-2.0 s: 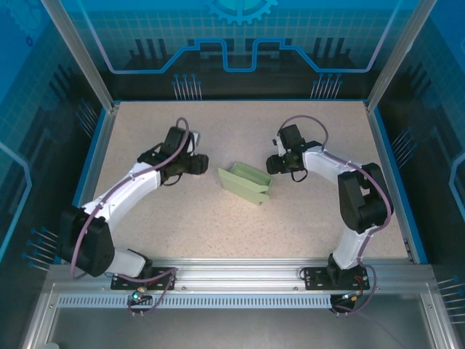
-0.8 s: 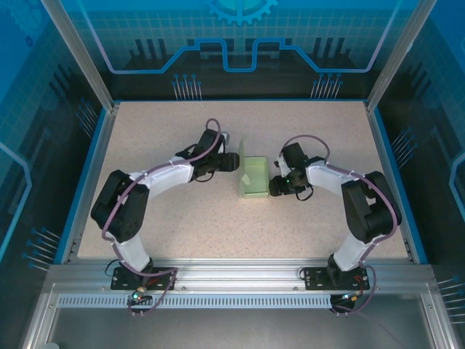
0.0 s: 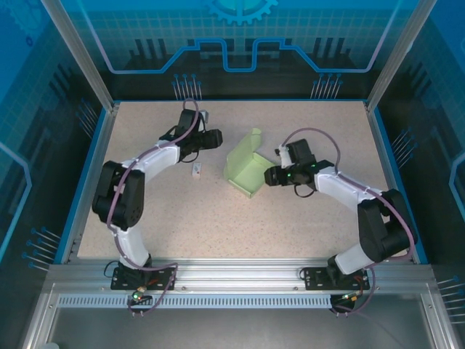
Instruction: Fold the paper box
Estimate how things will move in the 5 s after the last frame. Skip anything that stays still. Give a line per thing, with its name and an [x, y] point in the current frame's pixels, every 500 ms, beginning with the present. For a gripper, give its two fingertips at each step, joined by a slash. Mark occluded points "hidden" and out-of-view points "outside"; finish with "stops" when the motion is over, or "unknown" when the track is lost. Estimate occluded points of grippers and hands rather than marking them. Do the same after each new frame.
light green paper box: [249, 167] [249, 167] [240, 169] [239, 177] [239, 177] [238, 174] [237, 170] [237, 170] [239, 170] [238, 167] [241, 163]
robot's left gripper: [206, 139]/[219, 138] [197, 156]/[211, 154] [189, 178]/[202, 176] [192, 170]/[207, 170] [196, 172]/[211, 176] [204, 165]/[215, 169] [203, 161]/[216, 166] [205, 150]/[221, 157] [212, 154]/[217, 157] [215, 155]/[217, 156] [223, 156]/[224, 156]
robot's right gripper: [267, 178]/[279, 176] [262, 160]/[273, 161] [254, 191]/[265, 190] [267, 171]/[279, 166] [263, 161]/[271, 155] [260, 161]/[263, 158] [261, 163]/[267, 158] [262, 161]/[268, 155] [262, 160]/[265, 158] [263, 158]/[263, 158] [267, 151]/[268, 151]

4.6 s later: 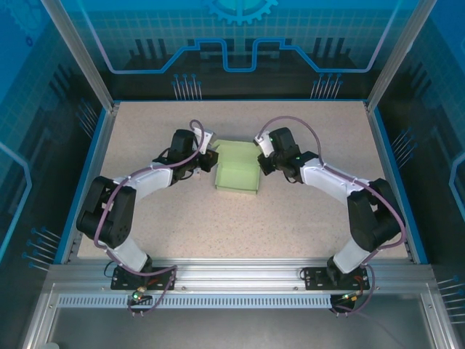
light green paper box: [238, 167] [242, 162] [247, 157] [249, 159] [249, 163] [248, 167] [246, 174] stops
robot's left gripper: [216, 155]/[217, 156] [224, 156]/[225, 156] [227, 148]/[227, 148] [229, 150]/[229, 150] [230, 156]/[230, 156] [229, 163]/[229, 163] [227, 171]/[227, 171] [224, 174]/[227, 174] [216, 177]/[225, 179] [214, 147]/[230, 150] [234, 143]/[249, 150]
robot's right gripper: [262, 157]/[262, 157] [268, 151]/[268, 151] [269, 145]/[269, 145] [270, 147]/[270, 147] [270, 152]/[271, 152] [269, 158]/[269, 158] [268, 166]/[269, 166] [270, 169]/[270, 169] stops

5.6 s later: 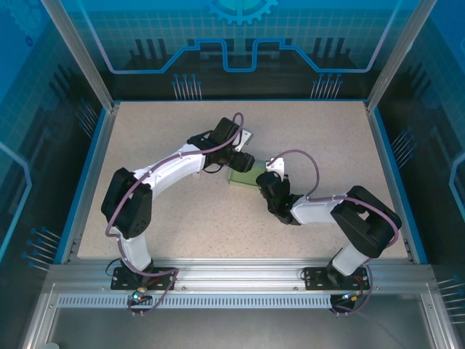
robot's left gripper: [236, 157]/[249, 163] [239, 162]/[252, 168] [238, 167]/[251, 173] [237, 164]/[251, 169] [223, 158]/[238, 161] [227, 167]/[240, 170] [225, 162]/[239, 165] [239, 148]/[253, 152] [246, 157]/[258, 161] [235, 157]/[248, 161] [197, 153]/[212, 152]
robot's right gripper: [271, 171]/[274, 171] [271, 177]/[279, 176] [279, 172]/[290, 170] [268, 168]/[279, 167] [269, 172]/[279, 171] [270, 170]/[280, 169] [274, 169]/[287, 166] [266, 198]/[279, 193] [266, 201]/[279, 196] [261, 204]/[273, 199] [251, 194]/[259, 180]

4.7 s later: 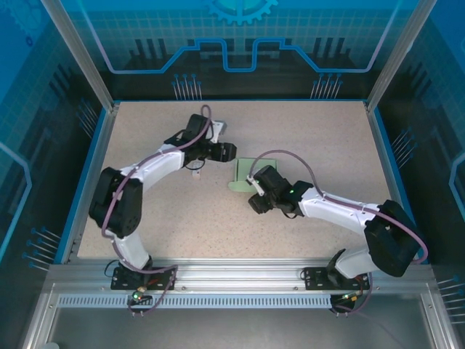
robot's left gripper: [219, 150]/[234, 153] [193, 153]/[208, 152] [192, 153]/[207, 152] [191, 165]/[205, 163] [189, 171]/[204, 168] [191, 166]/[207, 164] [195, 170]/[203, 169] [216, 173]/[223, 173] [246, 174]/[251, 174] [250, 176]/[255, 175] [251, 172]/[257, 170]
robot's right gripper: [255, 201]/[267, 191] [253, 195]/[258, 181] [251, 184]/[253, 178] [253, 176]/[253, 176] [258, 166]/[258, 166] [260, 167]/[260, 167] [260, 164]/[260, 164] stops

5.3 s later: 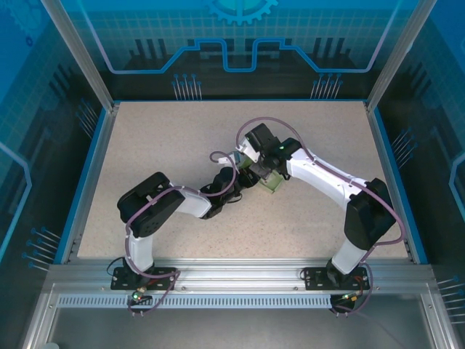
light green paper box: [262, 174] [262, 174] [264, 176] [266, 178] [266, 176] [265, 175] [264, 172] [264, 171] [264, 172] [267, 177] [271, 185]
robot's left gripper: [252, 170]/[260, 167] [247, 173]/[255, 169] [211, 172]/[222, 168] [194, 160]/[207, 155] [219, 151]/[232, 149] [236, 159]/[248, 159] [240, 168]/[249, 169] [233, 167]/[245, 169] [245, 148]/[257, 149] [249, 170]/[258, 171] [248, 167]/[258, 168]
robot's right gripper: [261, 163]/[262, 162] [262, 162]/[262, 162] [259, 166]/[260, 165] [254, 188]/[258, 181] [272, 178]/[284, 172] [282, 180]/[294, 181] [282, 176]/[290, 177] [284, 169]/[296, 169] [276, 189]/[288, 186] [276, 197]/[288, 195] [280, 196]/[291, 199]

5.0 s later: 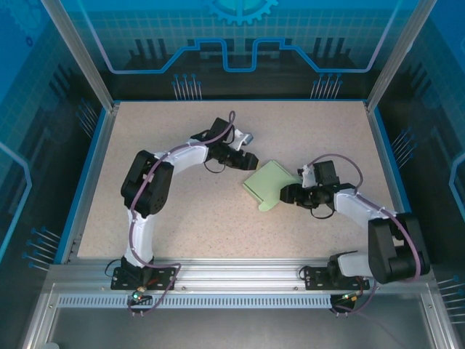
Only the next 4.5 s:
light green paper box: [271, 185] [267, 184] [263, 185] [260, 184] [261, 181] [260, 180] [260, 180] [261, 179] [263, 179] [259, 176]
robot's left gripper: [248, 166]/[258, 168] [253, 172]/[260, 173] [248, 176]/[253, 177] [247, 179]/[252, 179] [246, 181]/[253, 181] [237, 171]/[247, 171] [240, 184]/[254, 192] [246, 185]/[260, 198] [249, 183]/[258, 192] [243, 182]/[249, 189]
robot's right gripper: [280, 196]/[290, 199] [276, 192]/[278, 194] [273, 189]/[274, 189] [267, 183]/[268, 184] [263, 181]/[264, 182] [259, 177]/[261, 177] [258, 175]/[260, 175] [258, 175]/[259, 175] [258, 174]/[260, 174] [266, 162]/[275, 162]

